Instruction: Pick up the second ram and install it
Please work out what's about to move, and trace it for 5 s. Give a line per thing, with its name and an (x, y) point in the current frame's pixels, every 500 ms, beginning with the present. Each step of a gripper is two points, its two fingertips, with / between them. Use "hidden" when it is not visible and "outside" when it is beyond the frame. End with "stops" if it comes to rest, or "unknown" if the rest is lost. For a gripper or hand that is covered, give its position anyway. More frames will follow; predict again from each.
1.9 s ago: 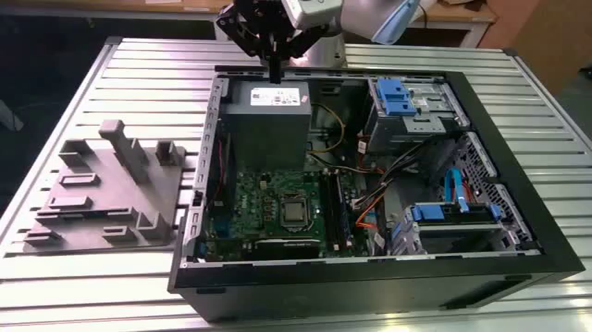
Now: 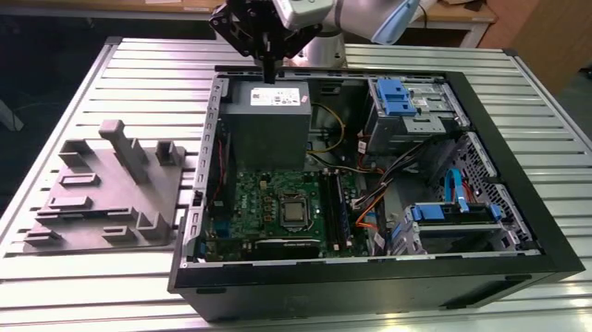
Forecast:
gripper: (271, 80)/(271, 80) (263, 81)/(263, 81) (257, 81)/(257, 81) (251, 81)/(251, 81) (243, 81)/(243, 81) (234, 81)/(234, 81) (224, 82)/(224, 82) (208, 82)/(208, 82) (197, 83)/(197, 83) (189, 85)/(189, 85) (187, 85)/(187, 85)

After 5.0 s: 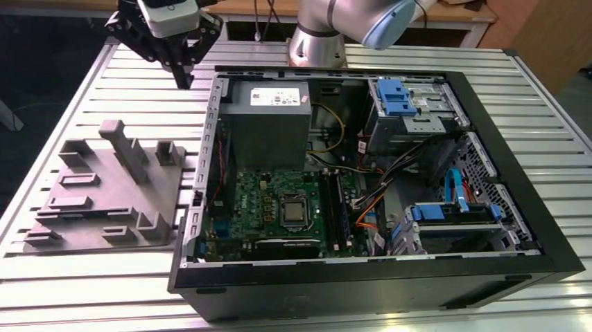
gripper: (187, 85)/(187, 85) (185, 86)/(185, 86) (175, 86)/(175, 86) (166, 87)/(166, 87) (154, 88)/(154, 88) (141, 89)/(141, 89) (133, 91)/(133, 91) (126, 95)/(126, 95) (121, 99)/(121, 99) (114, 103)/(114, 103) (107, 107)/(107, 107)

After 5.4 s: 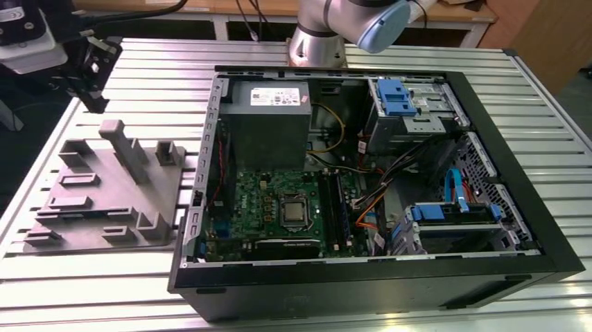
gripper: (101, 110)/(101, 110) (96, 113)/(96, 113) (91, 117)/(91, 117) (87, 121)/(87, 121) (82, 125)/(82, 125) (77, 131)/(77, 131) (73, 135)/(73, 135) (69, 140)/(69, 140) (65, 143)/(65, 143) (61, 148)/(61, 148) (58, 154)/(58, 154)

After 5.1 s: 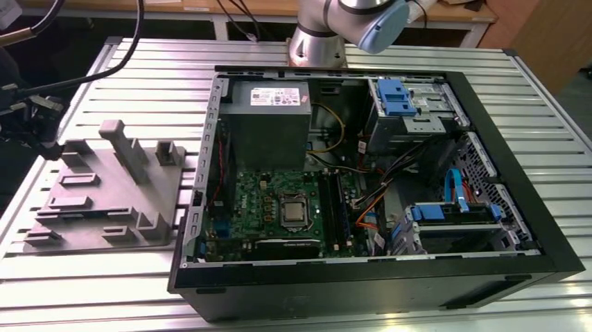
gripper: (57, 156)/(57, 156) (58, 164)/(58, 164) (60, 170)/(60, 170) (62, 174)/(62, 174) (62, 176)/(62, 176) (61, 178)/(61, 178) (61, 180)/(61, 180) (63, 182)/(63, 182) stops

